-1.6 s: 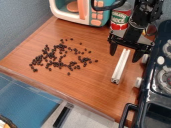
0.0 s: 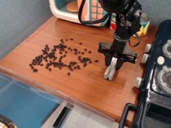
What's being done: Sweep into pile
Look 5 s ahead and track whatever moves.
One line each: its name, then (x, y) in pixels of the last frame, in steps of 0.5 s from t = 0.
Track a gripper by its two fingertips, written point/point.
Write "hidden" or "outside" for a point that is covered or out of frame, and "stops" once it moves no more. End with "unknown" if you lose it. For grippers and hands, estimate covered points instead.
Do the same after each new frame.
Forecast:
silver aluminum bar: (114, 63) (105, 61) (95, 57) (84, 52) (73, 47) (64, 43) (63, 43) (66, 46) (80, 46) (74, 63) (72, 73)
black beans: (60, 57) (60, 57) (59, 57) (56, 57) (53, 57) (51, 56) (51, 56) (49, 56) stops
black robot gripper: (108, 66)/(117, 69) (99, 64)/(107, 67) (89, 61)/(97, 64) (77, 55)/(85, 58) (66, 50)/(73, 53) (57, 46)/(64, 49) (56, 46)/(63, 48) (59, 49)/(66, 52) (71, 49)/(79, 53) (66, 66)/(72, 70) (65, 76)/(70, 80)

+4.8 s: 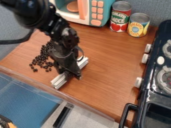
silver aluminum bar: (70, 73) (75, 73) (80, 74) (82, 72) (80, 69) (79, 65) (68, 60) (52, 56) (47, 54) (49, 51) (59, 52)
black beans: (49, 56) (49, 56) (49, 56) (49, 56) (49, 56) (49, 56) (47, 55) (43, 53) (40, 53) stops
black robot gripper: (63, 75)/(68, 80) (68, 76)/(74, 80) (73, 76)/(79, 81) (74, 74)/(81, 79) (73, 71)/(79, 75) (71, 68)/(78, 72) (61, 62)/(67, 66) (44, 58)/(50, 62) (40, 56)/(45, 60) (41, 53)/(47, 57) (51, 54)/(58, 58)

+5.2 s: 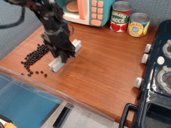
silver aluminum bar: (65, 56) (66, 62) (62, 65) (53, 63) (44, 61) (52, 57) (74, 51) (89, 46) (90, 36) (85, 35) (69, 37)
black robot gripper: (57, 58)/(64, 62) (58, 65)/(64, 69) (55, 68)/(61, 72) (45, 66)/(51, 70) (36, 63)/(42, 68) (44, 59)/(51, 64) (66, 54)/(74, 58) (83, 50)/(92, 52) (86, 40)/(95, 40) (81, 40)/(89, 38) (66, 43)/(74, 41)

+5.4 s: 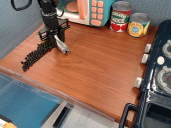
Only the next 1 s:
silver aluminum bar: (57, 39) (55, 37) (70, 41)
black robot gripper: (54, 45)/(62, 42) (53, 44)/(61, 41) (67, 48)/(76, 46)

